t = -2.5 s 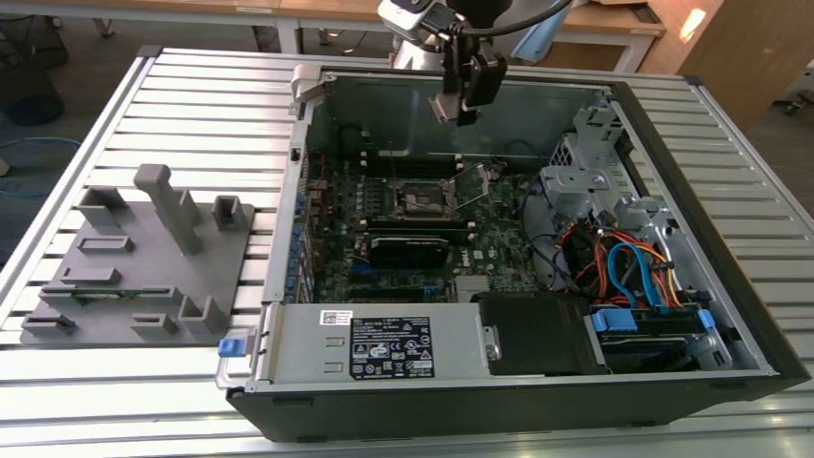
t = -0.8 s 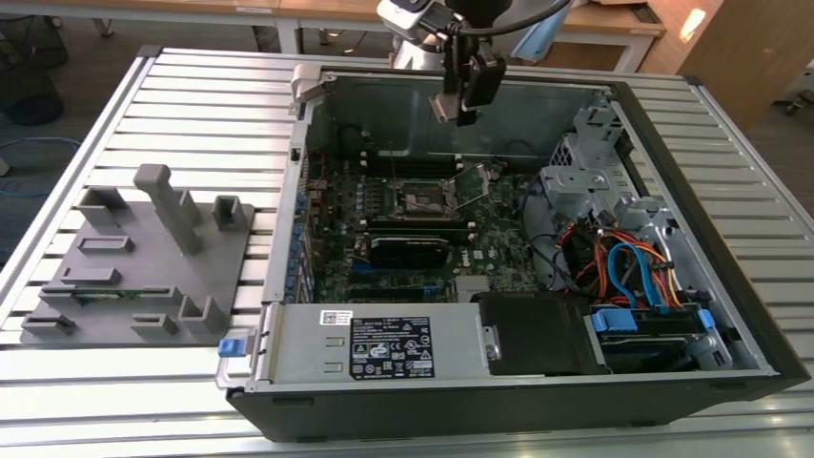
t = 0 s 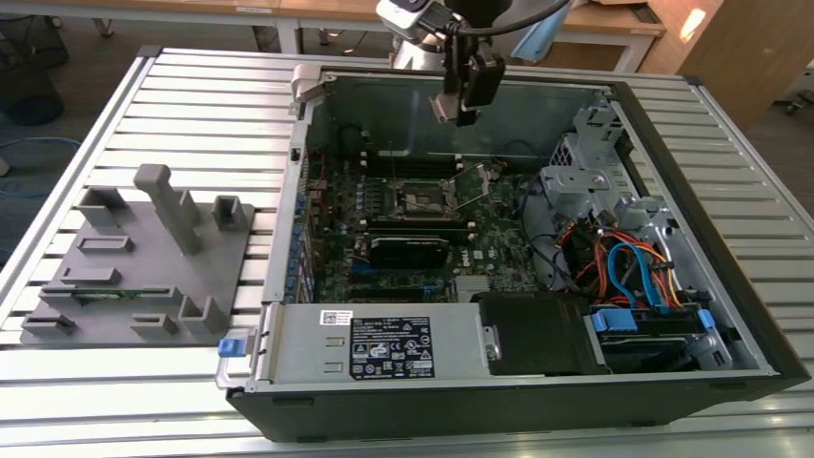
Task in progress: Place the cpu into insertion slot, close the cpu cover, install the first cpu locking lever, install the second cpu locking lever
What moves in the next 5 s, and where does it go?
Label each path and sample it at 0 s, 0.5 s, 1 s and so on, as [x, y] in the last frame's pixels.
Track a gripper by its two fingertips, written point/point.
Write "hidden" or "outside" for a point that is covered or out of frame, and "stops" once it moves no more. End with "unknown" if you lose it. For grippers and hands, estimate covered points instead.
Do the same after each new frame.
cpu chip: [446, 107] [446, 108] [446, 108] [445, 109] [445, 110] [444, 112] [444, 113] [444, 115] [443, 117] [443, 119] [442, 124]
gripper: [464, 127]/[452, 103] [463, 128]/[453, 103] [463, 129]/[454, 104] [460, 130]/[452, 105] [459, 131]/[451, 105] [459, 133]/[451, 108] [459, 133]/[451, 108] [458, 135]/[451, 110] [457, 139]/[450, 114] [456, 141]/[450, 116] [455, 145]/[450, 120]

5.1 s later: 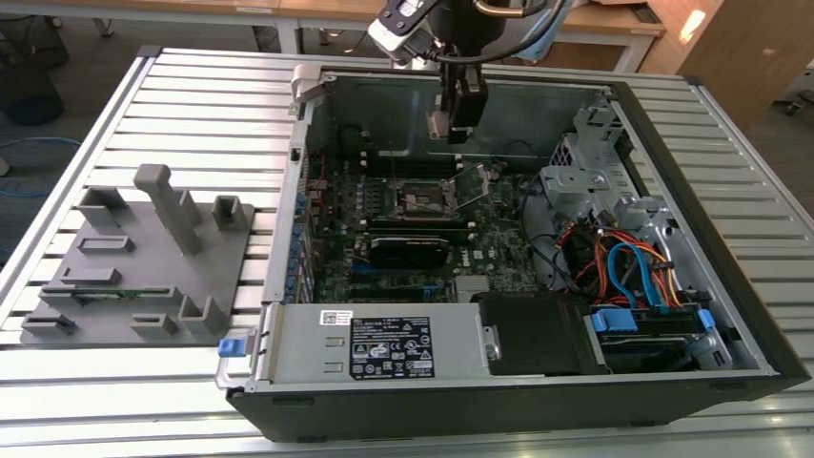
cpu chip: [441, 125] [441, 126] [441, 128] [440, 131] [440, 132] [440, 132] [439, 134] [439, 136] stops
gripper: [455, 145]/[450, 120] [455, 146]/[450, 121] [455, 148]/[449, 123] [454, 151]/[448, 126] [454, 152]/[448, 127] [454, 153]/[448, 128] [453, 154]/[448, 129] [453, 156]/[447, 131] stops

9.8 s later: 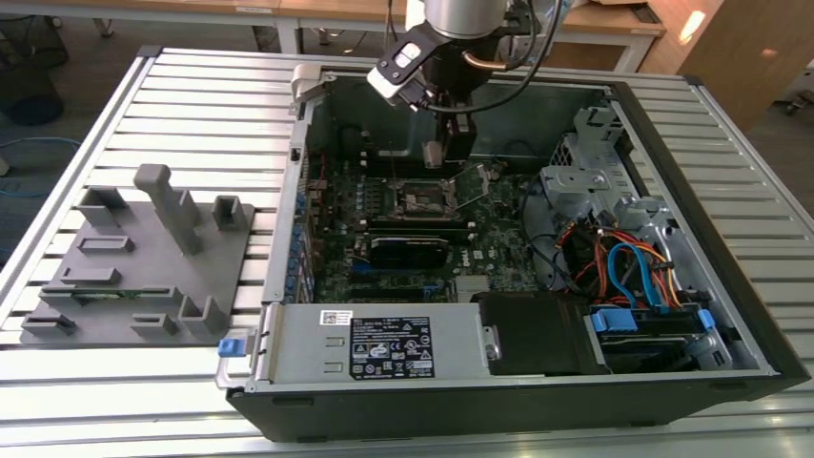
cpu chip: [435, 154] [435, 156] [435, 158] [434, 162] [433, 164] [432, 166] [431, 168] [430, 169] stops
gripper: [449, 174]/[444, 149] [449, 175]/[444, 151] [449, 177]/[444, 153] [447, 181]/[443, 157] [445, 186]/[441, 161] [444, 188]/[439, 164] [443, 189]/[439, 165] [443, 189]/[439, 165] [443, 190]/[439, 165] [442, 193]/[438, 169] [441, 197]/[437, 173]

